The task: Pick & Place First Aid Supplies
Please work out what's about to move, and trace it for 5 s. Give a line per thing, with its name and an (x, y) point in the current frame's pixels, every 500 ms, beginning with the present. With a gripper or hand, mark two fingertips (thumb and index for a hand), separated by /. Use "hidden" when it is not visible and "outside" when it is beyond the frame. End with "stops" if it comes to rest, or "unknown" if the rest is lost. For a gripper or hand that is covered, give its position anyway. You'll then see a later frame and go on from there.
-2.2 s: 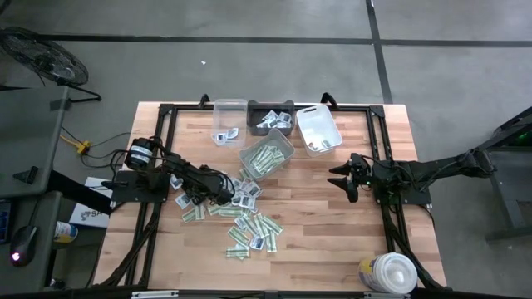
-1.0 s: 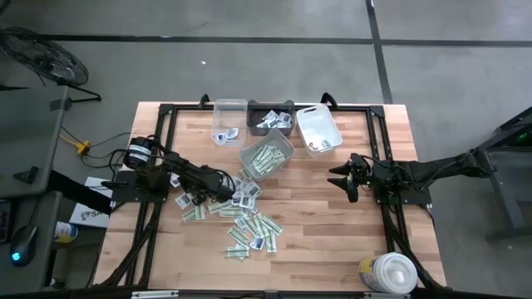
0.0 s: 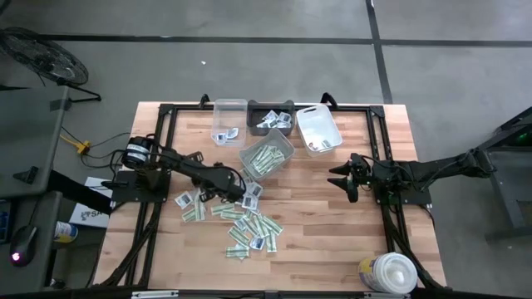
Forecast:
human hand: outside outside outside outside outside (230, 278)/(235, 270) (229, 279)/(233, 268) (218, 288)/(224, 273) outside outside outside
robot's left gripper: (195, 170)/(195, 170) (206, 158)/(206, 158) (225, 134)/(225, 134) (253, 114)/(253, 114) (265, 109)/(265, 109) (259, 110)/(259, 110) (260, 109)/(256, 112) (239, 113)/(236, 118) (208, 152)/(207, 157) (192, 188)/(192, 193) (188, 196)/(190, 202)

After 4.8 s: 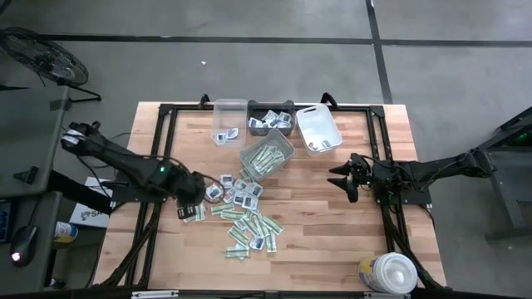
small white square packet: hidden hidden hidden hidden hidden (181, 201) (180, 203) (180, 203) hidden hidden (249, 122)
robot's left gripper: (190, 192)/(192, 197) (181, 197)/(186, 207) (178, 195)/(183, 205) (180, 193)/(186, 203) (184, 194)/(189, 205) (182, 198)/(187, 206) (181, 203)/(184, 207) (185, 204)/(186, 206) (184, 198)/(184, 199) (221, 162)/(221, 162) (257, 126)/(257, 127)

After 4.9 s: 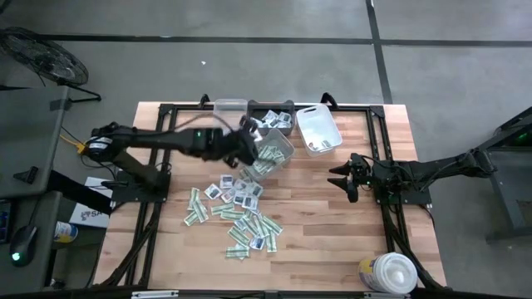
small white square packet: (247, 125) (256, 114) (263, 110) (264, 114) (263, 114) (262, 115) (260, 117) stops
robot's left gripper: (254, 135)/(254, 135) (262, 109)/(262, 109) (262, 111)/(262, 111) (263, 114)/(263, 114) (263, 114)/(263, 114) (262, 113)/(262, 113) (263, 108)/(259, 112) (248, 103)/(246, 109) (226, 143)/(224, 149) (225, 168)/(224, 174) (225, 168)/(224, 178)

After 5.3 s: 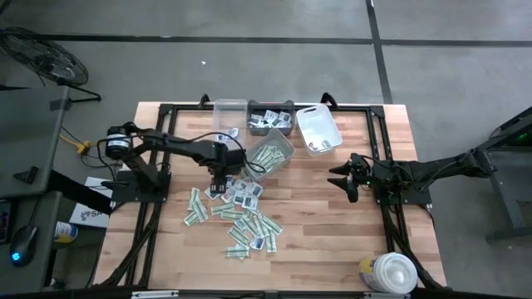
small white square packet: (226, 181) (226, 181) hidden hidden hidden hidden hidden (256, 107) (261, 108) (261, 111) (264, 113)
robot's left gripper: (225, 170)/(224, 178) (223, 175)/(223, 180) (222, 177)/(222, 179) (220, 183)/(220, 183) (239, 169)/(239, 169) (250, 135)/(250, 135) (249, 108)/(249, 108) (254, 102)/(254, 102) (260, 99)/(260, 99) (261, 101)/(261, 101) (261, 101)/(260, 106)

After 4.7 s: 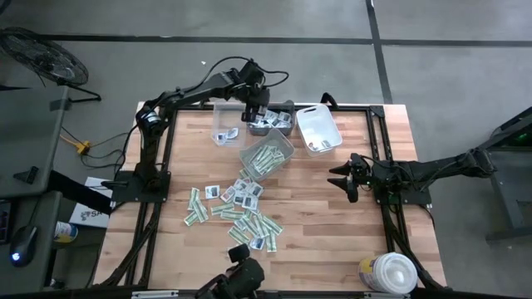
robot's left gripper: (262, 103)/(262, 103) (260, 102)/(258, 108) (242, 125)/(240, 131) (237, 148)/(235, 154) (233, 170)/(232, 177) (210, 186)/(211, 193) (208, 183)/(209, 189) (210, 180)/(211, 186) (209, 184)/(209, 190) (207, 188)/(207, 190) (209, 190)/(209, 190)

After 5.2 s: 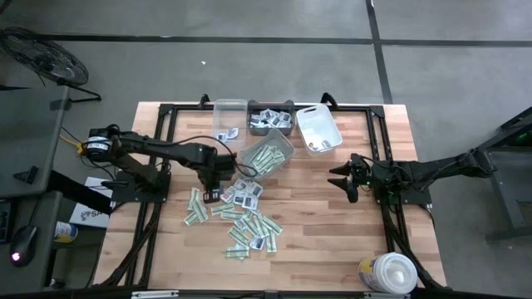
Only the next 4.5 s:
small white square packet: (217, 189) hidden hidden (263, 105) (268, 109) (264, 115) (262, 119) stops
robot's left gripper: (217, 187)/(217, 187) (242, 160)/(242, 160) (250, 118)/(250, 118) (261, 101)/(261, 102) (266, 102)/(266, 102) (262, 104)/(262, 107) (249, 121)/(248, 125) (248, 113)/(247, 118) (238, 125)/(238, 130) (236, 158)/(235, 163)

